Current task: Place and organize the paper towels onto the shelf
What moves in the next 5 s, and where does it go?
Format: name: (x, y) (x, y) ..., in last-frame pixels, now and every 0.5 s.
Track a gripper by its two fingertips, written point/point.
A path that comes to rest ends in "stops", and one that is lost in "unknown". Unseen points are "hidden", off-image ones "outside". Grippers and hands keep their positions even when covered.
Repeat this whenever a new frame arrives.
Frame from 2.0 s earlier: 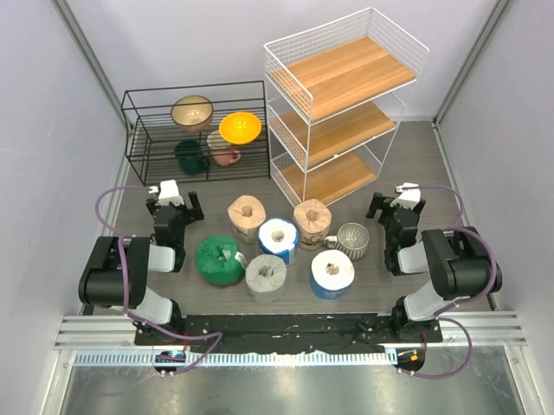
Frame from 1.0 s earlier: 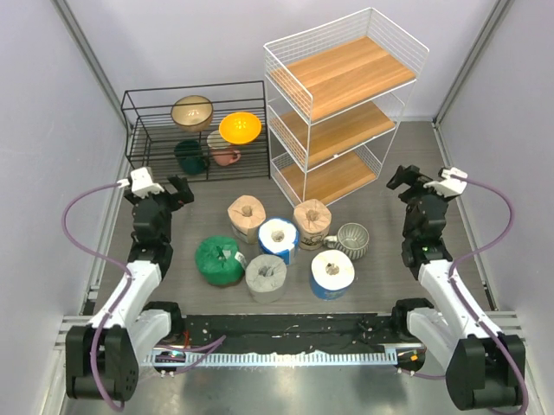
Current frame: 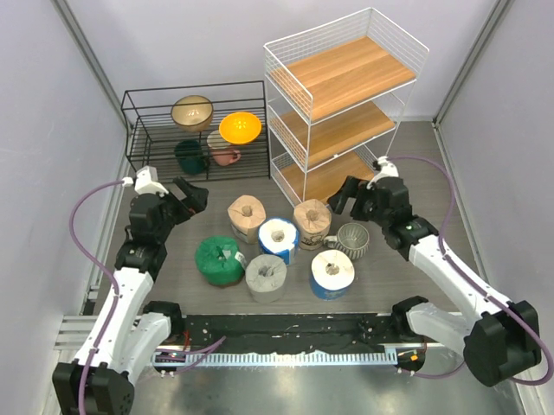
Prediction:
brown printed paper roll: (312, 224) (312, 224) (312, 224) (312, 224) (318, 214) (342, 195) (347, 179) (348, 166) (346, 168) (349, 183) (354, 190)
white wire shelf with wooden tiers: (340, 112) (340, 112) (340, 112) (340, 112) (340, 112) (340, 112) (340, 112) (340, 112) (341, 113) (349, 122) (356, 129)
robot's right gripper: (330, 200)/(356, 204) (317, 210)/(343, 213) (315, 213)/(339, 214) (315, 217)/(332, 217) (329, 207)/(340, 209) (358, 194)/(366, 199) (364, 175)/(372, 180) (360, 162)/(367, 167) (352, 157)/(370, 169) (356, 180)/(377, 192) (357, 181)/(379, 193)

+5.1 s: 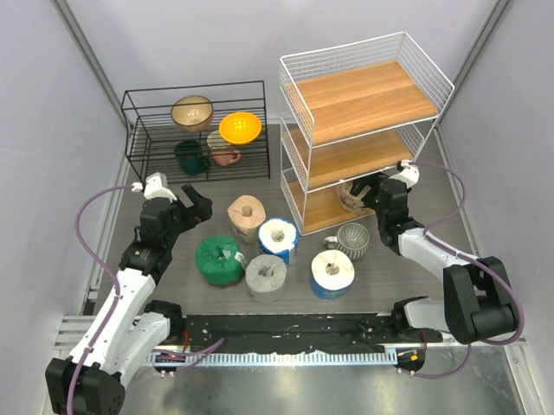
brown printed paper roll: (355, 192) (354, 196) (351, 197) (351, 197) (351, 197) (351, 197) (349, 193) (343, 182) (339, 177) stops
white wire shelf with wooden tiers: (358, 131) (360, 137) (361, 139) (361, 139) (361, 139) (361, 139) (357, 133) (347, 122) (342, 118) stops
robot's right gripper: (355, 181)/(378, 192) (356, 180)/(376, 190) (352, 181)/(370, 192) (359, 185)/(376, 195) (368, 184)/(386, 194) (363, 193)/(385, 204) (355, 184)/(378, 196) (341, 177)/(364, 188) (343, 172)/(368, 182) (302, 222)/(329, 220) (246, 231)/(276, 218)

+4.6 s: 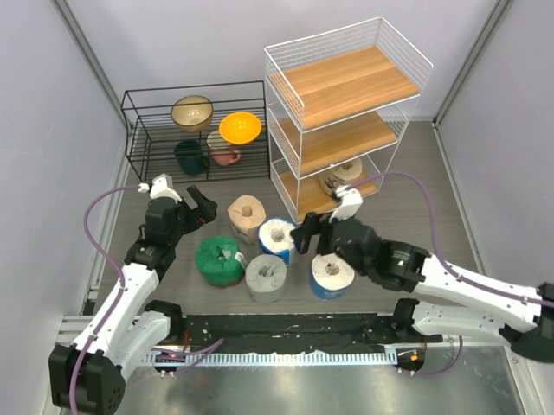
brown wrapped paper roll: (247, 219) (247, 219) (247, 219) (247, 219) (247, 219) (243, 212) (243, 207) (290, 212) (332, 210) (332, 200) (327, 196)
robot's right gripper: (292, 232)/(319, 227) (245, 224)/(274, 213) (239, 204)/(266, 193) (243, 210)/(269, 199) (249, 211)/(269, 204) (252, 209)/(261, 206) (244, 182)/(255, 178) (305, 212)/(316, 208) (348, 200)/(360, 201) (341, 194)/(352, 195) (336, 192)/(347, 194)

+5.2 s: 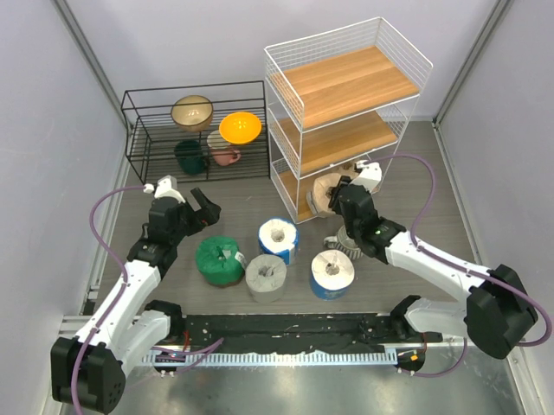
brown wrapped paper roll: (326, 195) (319, 191) (318, 189) (317, 190) stops
robot's right gripper: (335, 190)/(346, 192) (328, 188)/(337, 189) (325, 183)/(335, 184) (324, 184)/(334, 186) (320, 181)/(339, 184) (323, 182)/(342, 186) (339, 192)/(359, 195) (332, 216)/(354, 212) (309, 240)/(329, 236) (290, 238)/(312, 236) (278, 230)/(300, 230)

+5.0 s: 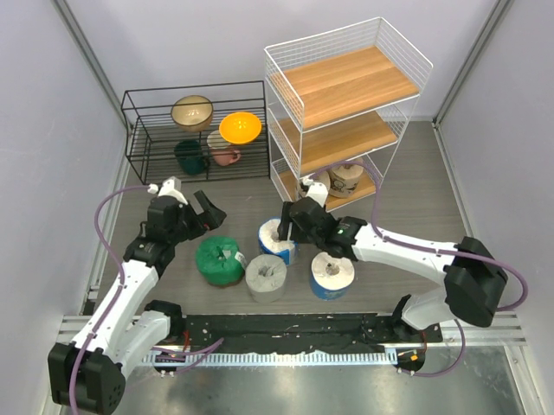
blue wrapped paper roll: (278, 241) (275, 240) (274, 240) (283, 234) (315, 209) (372, 178) (375, 157) (372, 147) (371, 137) stops
robot's right gripper: (279, 229)/(301, 230) (276, 232)/(295, 232) (279, 237)/(294, 237) (292, 230)/(306, 230) (334, 207)/(349, 208) (384, 177)/(401, 182) (385, 156)/(402, 162) (384, 146)/(400, 152) (384, 138)/(399, 144) (382, 130)/(397, 136) (384, 129)/(398, 134)

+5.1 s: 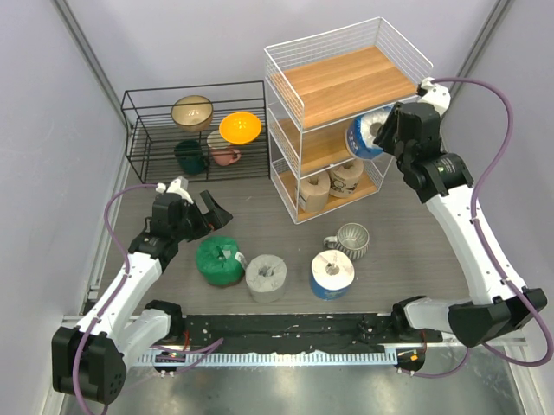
blue wrapped paper roll: (370, 133) (396, 149) (412, 72) (375, 55) stops
robot's right gripper: (383, 130)/(398, 136) (410, 146)/(426, 152) (426, 63)/(443, 71) (391, 50)/(407, 56) (391, 50)/(407, 56) (391, 45)/(412, 53) (384, 46)/(411, 56) (395, 103)/(421, 108) (349, 229)/(370, 239) (344, 252)/(364, 261) (334, 266)/(354, 273)

